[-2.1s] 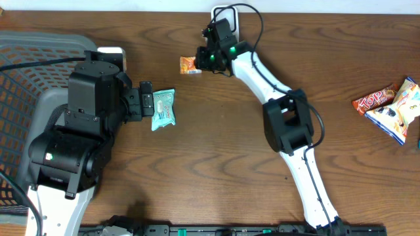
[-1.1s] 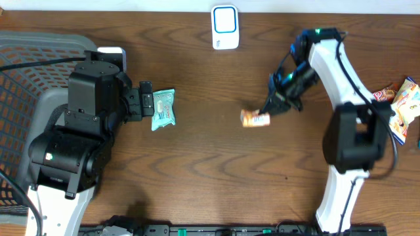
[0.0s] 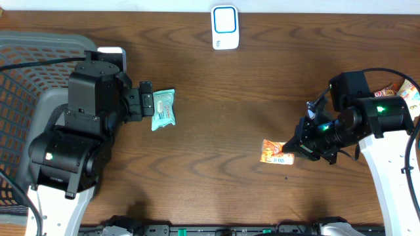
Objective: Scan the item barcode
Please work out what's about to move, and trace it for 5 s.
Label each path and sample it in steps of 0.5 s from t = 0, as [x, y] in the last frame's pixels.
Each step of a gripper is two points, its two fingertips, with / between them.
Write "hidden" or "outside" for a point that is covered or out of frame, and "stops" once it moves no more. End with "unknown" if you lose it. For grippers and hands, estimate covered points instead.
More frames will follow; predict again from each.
small orange packet: [278, 152] [278, 153] [266, 130] [251, 122] [242, 121] [230, 113] [219, 88] [219, 50] [219, 10] [219, 12] [303, 33]
robot's right gripper: [286, 149]/[286, 149] [286, 150]/[286, 150] [273, 125]/[273, 125] [259, 115]/[259, 115] [250, 112]/[250, 112] [237, 110]/[237, 110] [223, 83]/[223, 83] [228, 28]/[228, 28] [225, 8]/[225, 8] [226, 9]/[226, 9] [320, 32]/[320, 32]

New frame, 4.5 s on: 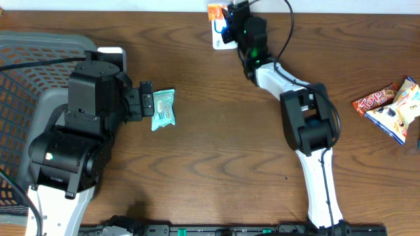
small orange packet: [219, 12] [303, 33] [375, 100] [371, 89] stops
teal wipes packet: [163, 109] [163, 109] [163, 109] [163, 109] [163, 109] [163, 109] [163, 109] [166, 115] [220, 118] [255, 124] [262, 131]
robot's right gripper: [226, 9]/[226, 9] [320, 32]/[320, 32] [386, 92]/[387, 92] [348, 29]/[383, 36] [212, 73]/[230, 69] [162, 115]/[180, 102] [161, 115]/[173, 106] [168, 119]/[168, 119] [230, 117]/[230, 117] [263, 130]/[263, 130] [258, 133]/[258, 133]

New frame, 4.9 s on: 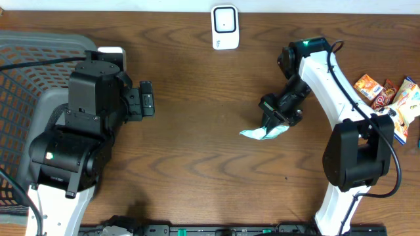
teal wipes packet: [264, 132] [255, 130] [254, 127] [249, 133] [254, 125] [252, 86] [244, 46] [229, 18] [222, 28] [220, 33] [275, 62]
robot's right gripper: [261, 134]/[261, 134] [252, 131]/[252, 131] [249, 121]/[249, 121] [243, 128]/[243, 128] [251, 122]/[251, 122] [250, 100]/[250, 100] [245, 44]/[245, 44] [226, 26]/[226, 26] [219, 34]/[219, 34] [219, 39]/[219, 39] [270, 68]/[270, 68]

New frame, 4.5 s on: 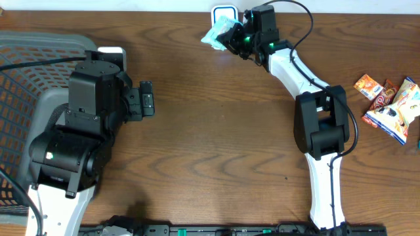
teal wipes packet: [220, 33] [275, 62] [329, 90] [360, 109] [356, 111] stops
robot's right gripper: [219, 39]/[219, 39] [270, 68]/[270, 68] [367, 90]/[367, 90] [363, 82]/[377, 99] [370, 46]/[394, 79] [396, 81]/outside [395, 127]/outside [353, 142]/[404, 137] [310, 133]/[352, 121] [295, 132]/[331, 123] [291, 137]/[324, 131]

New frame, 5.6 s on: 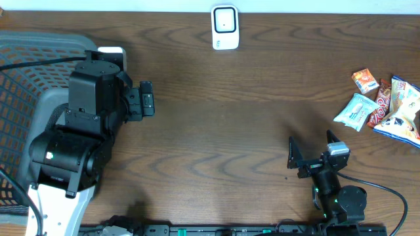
robot's left gripper: [100, 83]/[144, 84] [101, 83]/[145, 84] [83, 94]/[132, 93] [25, 146]/[84, 139] [25, 153]/[82, 149] [94, 114]/[137, 117] [105, 128]/[143, 128] [108, 135]/[143, 133] [109, 135]/[144, 133] [109, 135]/[144, 133] [102, 136]/[138, 132]

